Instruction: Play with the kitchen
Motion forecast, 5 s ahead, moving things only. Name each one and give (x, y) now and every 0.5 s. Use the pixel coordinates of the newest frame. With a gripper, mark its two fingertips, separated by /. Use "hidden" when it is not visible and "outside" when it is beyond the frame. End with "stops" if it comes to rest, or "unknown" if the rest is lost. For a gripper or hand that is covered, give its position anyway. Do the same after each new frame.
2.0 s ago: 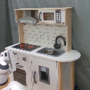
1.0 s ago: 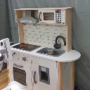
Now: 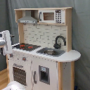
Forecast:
gripper: (14, 37)/(16, 46) (17, 35)/(18, 45) (21, 35)/(21, 44) (25, 35)/(24, 44) (29, 36)/(28, 44) (32, 37)/(30, 45) (34, 41)/(32, 48) (36, 44)/(34, 50) (38, 44)/(35, 50) (39, 45)/(37, 49) (41, 45)/(39, 49)

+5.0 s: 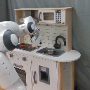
small silver pot: (50, 52) (50, 52) (50, 52) (50, 52) (50, 52) (50, 52) (50, 52) (50, 52) (50, 52) (50, 50) (49, 46)
gripper: (41, 45)/(39, 49) (43, 46)/(41, 49) (45, 47)/(43, 50) (47, 47)/(45, 50) (48, 49)/(47, 51) (49, 51)/(49, 53) (49, 53)/(49, 55) (47, 55)/(48, 56) (48, 56)/(48, 56) (47, 52)/(47, 52) (48, 48)/(48, 48)

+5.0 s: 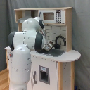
small silver pot: (49, 46) (46, 44) (43, 42) (41, 41) hidden hidden hidden hidden hidden hidden hidden
gripper: (48, 48)/(48, 48) (45, 47)/(45, 47) (41, 46)/(41, 46) (37, 44)/(37, 44) (32, 42)/(32, 42) (27, 42)/(27, 42) (23, 42)/(23, 42) (21, 44)/(21, 44) (20, 46)/(20, 46) (19, 46)/(19, 46) (20, 45)/(20, 45)

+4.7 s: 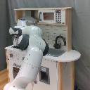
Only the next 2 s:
gripper: (19, 46)/(19, 46) (20, 46)/(20, 46) (21, 45)/(17, 47) (20, 41)/(15, 45) (18, 35)/(14, 39)

